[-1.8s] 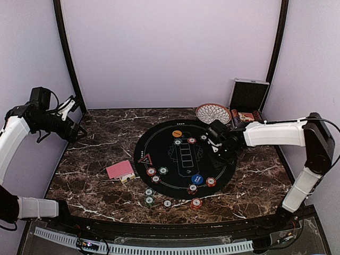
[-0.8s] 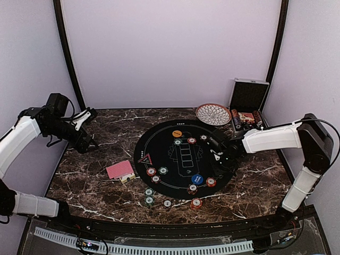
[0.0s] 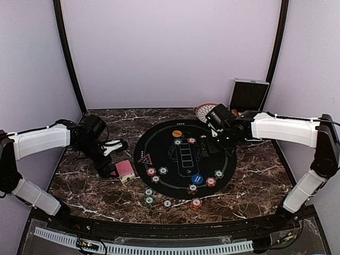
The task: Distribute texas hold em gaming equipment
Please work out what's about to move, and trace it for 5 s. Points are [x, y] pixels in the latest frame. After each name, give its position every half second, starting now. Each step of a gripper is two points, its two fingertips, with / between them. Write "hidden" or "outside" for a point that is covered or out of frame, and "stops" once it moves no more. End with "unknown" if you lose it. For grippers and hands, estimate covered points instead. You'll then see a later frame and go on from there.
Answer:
robot's left gripper: [110, 160]/[118, 176] [114, 160]/[121, 177] [114, 163]/[120, 180] stops
robot's right gripper: [201, 151]/[221, 148] [199, 150]/[220, 148] [198, 150]/[219, 148] [198, 149]/[219, 147] [198, 149]/[218, 147] [197, 150]/[218, 147] [198, 150]/[217, 147] [198, 149]/[216, 147] [196, 149]/[214, 147] [195, 149]/[212, 147] [194, 149]/[210, 148]

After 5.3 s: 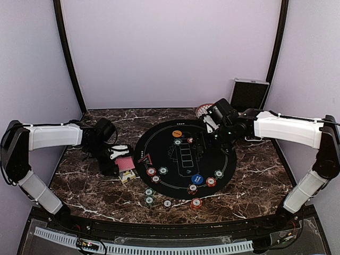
red-backed card deck: [123, 165] [125, 155] [128, 151] [131, 149] [134, 149] [136, 150] [136, 150] stops
robot's left gripper: [114, 163]/[118, 175] [116, 155]/[120, 167] [121, 149]/[124, 163] [124, 147]/[126, 160] [126, 147]/[128, 161] [128, 148]/[130, 162] [130, 143]/[132, 163] [134, 145]/[135, 162] stops
robot's right gripper: [190, 149]/[207, 148] [164, 149]/[179, 155] [145, 147]/[156, 157] [140, 147]/[147, 157] [133, 145]/[139, 156] [132, 150]/[134, 154] [133, 151]/[134, 153] [133, 150]/[133, 152] [133, 149]/[133, 151] [132, 148]/[134, 154] [133, 150]/[137, 157]

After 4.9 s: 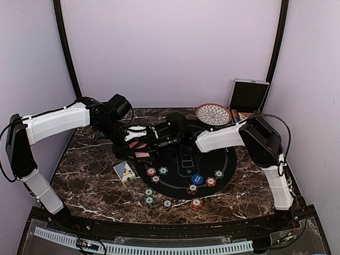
red-backed playing card: hidden hidden hidden [139, 150] [140, 150] [142, 149] [142, 149] [142, 149] [141, 148] [142, 147] [145, 145]
robot's right gripper: [133, 150]/[137, 157] [137, 150]/[142, 156] [139, 149]/[144, 156] [136, 145]/[142, 153] [144, 147]/[149, 153] [147, 144]/[152, 150] [150, 147]/[152, 149] [150, 148]/[152, 150] [150, 151]/[152, 153] [150, 151]/[151, 152] [154, 148]/[154, 148]

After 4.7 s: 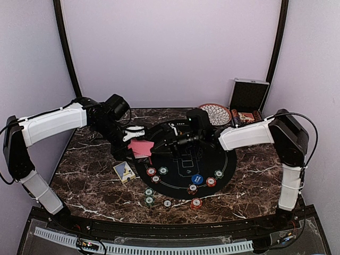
red-backed card deck: [137, 150] [136, 150] [130, 148] [129, 149] [129, 149] [129, 149] [130, 149] [132, 146] stops
red-backed playing card: [142, 147] [147, 143] [156, 139] [152, 142] [149, 145] [149, 148] stops
robot's left gripper: [133, 148]/[135, 162] [132, 147]/[133, 161] [125, 147]/[126, 160] [125, 147]/[126, 161] [125, 147]/[126, 161] [125, 147]/[127, 161] [127, 147]/[129, 160] [128, 145]/[130, 158] stops
robot's right gripper: [152, 151]/[152, 151] [158, 145]/[158, 145] [166, 140]/[166, 140] [159, 147]/[159, 147] [154, 148]/[155, 148] [155, 142]/[163, 148] [148, 139]/[155, 148] [140, 141]/[147, 151] [133, 143]/[140, 153] [129, 144]/[137, 154] [136, 144]/[143, 153]

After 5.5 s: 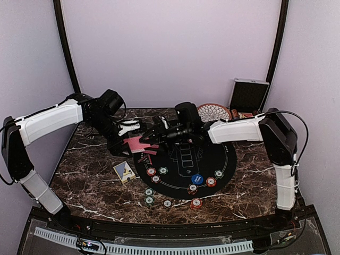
red-backed playing card: [139, 143] [139, 142] [143, 139] [166, 126] [188, 123] [188, 126] [189, 130] [189, 131] [189, 131] hidden hidden
robot's right gripper: [141, 141]/[145, 148] [144, 142]/[146, 145] [150, 141]/[150, 141] [177, 125]/[177, 125] [193, 124]/[193, 124] [192, 126]/[192, 126] [193, 124]/[200, 128] [176, 122]/[186, 128] [150, 137]/[159, 145] [139, 139]/[147, 149] [133, 140]/[140, 149]

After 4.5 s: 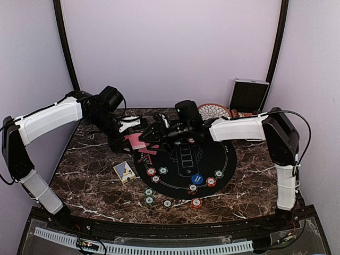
red-backed playing card: hidden hidden hidden [137, 140] [137, 139] [137, 139] [138, 139] [139, 139] [141, 137] [147, 137] [151, 137]
robot's right gripper: [140, 140]/[147, 149] [133, 140]/[141, 149] [136, 141]/[141, 147] [141, 140]/[145, 145] [142, 137]/[147, 144] [141, 140]/[147, 146] [144, 141]/[147, 145] [147, 141]/[148, 143] [151, 136]/[151, 136] [157, 138]/[157, 138] [160, 136]/[160, 137]

